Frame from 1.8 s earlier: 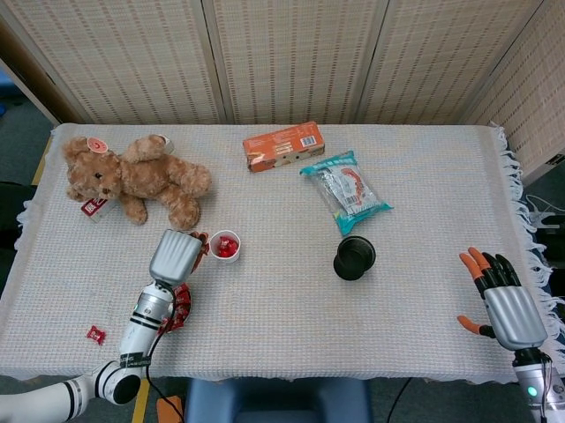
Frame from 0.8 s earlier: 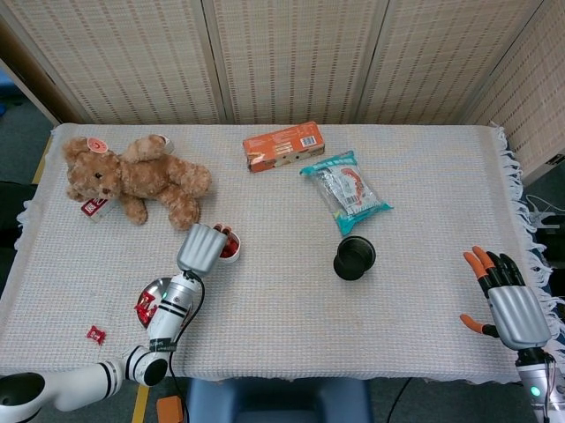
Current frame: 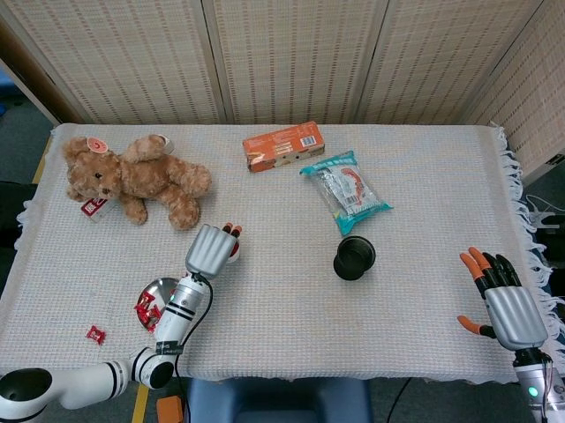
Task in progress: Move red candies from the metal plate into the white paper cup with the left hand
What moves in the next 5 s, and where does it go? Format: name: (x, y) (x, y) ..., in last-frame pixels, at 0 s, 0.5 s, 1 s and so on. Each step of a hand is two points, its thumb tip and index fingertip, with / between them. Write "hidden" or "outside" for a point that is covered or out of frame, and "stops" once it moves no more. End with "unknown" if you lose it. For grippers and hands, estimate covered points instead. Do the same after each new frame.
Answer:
round metal plate: (164, 305) (164, 305) (164, 305) (163, 306) (160, 308) (159, 308) (161, 313) (164, 322) stops
red wrapped candy: hidden hidden hidden hidden (188, 293) (191, 293) (192, 296) (193, 297) (192, 284) (200, 256) (219, 245)
red wrapped candy: hidden (173, 323) (173, 323) (172, 323) (170, 325) (169, 325) (172, 329) (177, 336) stops
left robot hand: (232, 248)/(239, 227) (197, 282)/(211, 251) (190, 295)/(202, 266) (193, 293)/(204, 264) (190, 290)/(198, 267) (189, 290)/(195, 273) (191, 292)/(196, 279) (192, 293)/(196, 282) (190, 281)/(193, 270) (196, 254)/(197, 241) (215, 249)/(221, 228)

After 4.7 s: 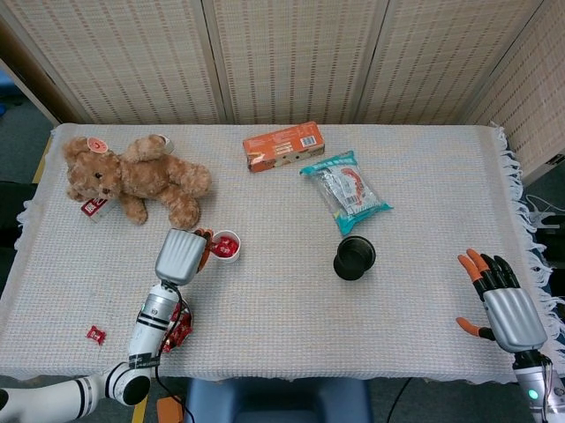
red wrapped candy: (96, 335) (96, 335) (96, 335) hidden (96, 335) (97, 336) (98, 339) (102, 335) (126, 306) (176, 265) (216, 246)
left robot hand: (210, 244)/(211, 232) (218, 252)/(228, 225) (164, 290)/(174, 259) (112, 331)/(119, 300) (103, 338)/(107, 316) (97, 341)/(98, 323) (96, 339)/(96, 324) (101, 333)/(100, 319) (125, 305)/(125, 290) (174, 264)/(175, 249) (213, 245)/(216, 230)
right robot hand: (456, 319)/(458, 256) (459, 319)/(461, 256) (457, 321)/(458, 258) (452, 325)/(450, 262) (449, 327)/(446, 266) (448, 330)/(444, 268) (446, 330)/(443, 269) (446, 329)/(442, 267) (448, 327)/(445, 264) (452, 323)/(451, 260) (455, 320)/(456, 257)

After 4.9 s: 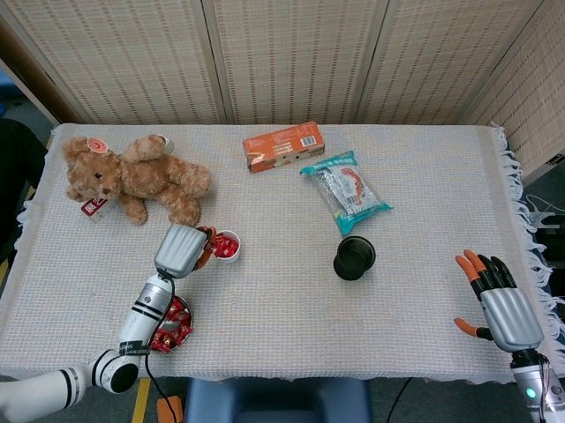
red wrapped candy: (178, 336) (178, 336) (178, 336) (178, 336) (178, 336) (177, 334) (174, 329) (169, 323) (164, 317) (195, 275) (217, 251)
left robot hand: (212, 245)/(214, 231) (217, 245)/(222, 229) (217, 259)/(228, 236) (190, 303)/(203, 275) (165, 341)/(179, 310) (172, 335)/(183, 311) (172, 332)/(178, 314) (170, 325)/(173, 308) (167, 315)/(170, 298) (196, 272)/(199, 258) (218, 252)/(222, 235)
right robot hand: (455, 320)/(456, 256) (455, 320)/(456, 257) (454, 322)/(455, 258) (451, 328)/(449, 264) (445, 331)/(441, 268) (447, 330)/(444, 267) (448, 329)/(445, 266) (448, 329)/(445, 266) (448, 329)/(445, 265) (450, 324)/(448, 261) (454, 321)/(455, 257)

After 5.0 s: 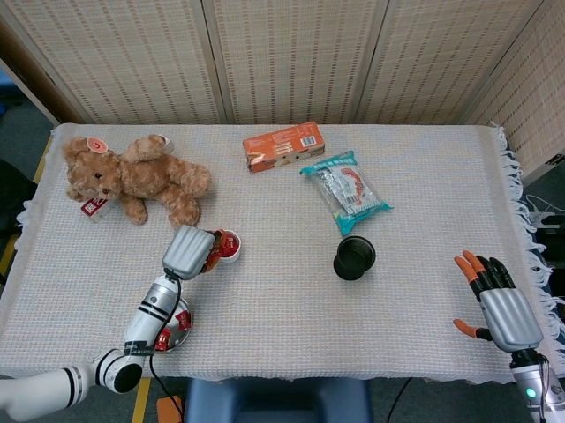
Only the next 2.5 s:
red wrapped candy: (216, 252) (222, 242) (227, 239) stops
left robot hand: (218, 253)/(222, 235) (222, 241)/(227, 225) (225, 242)/(232, 223) (228, 245)/(236, 225) (225, 248)/(234, 228) (207, 259)/(219, 232)

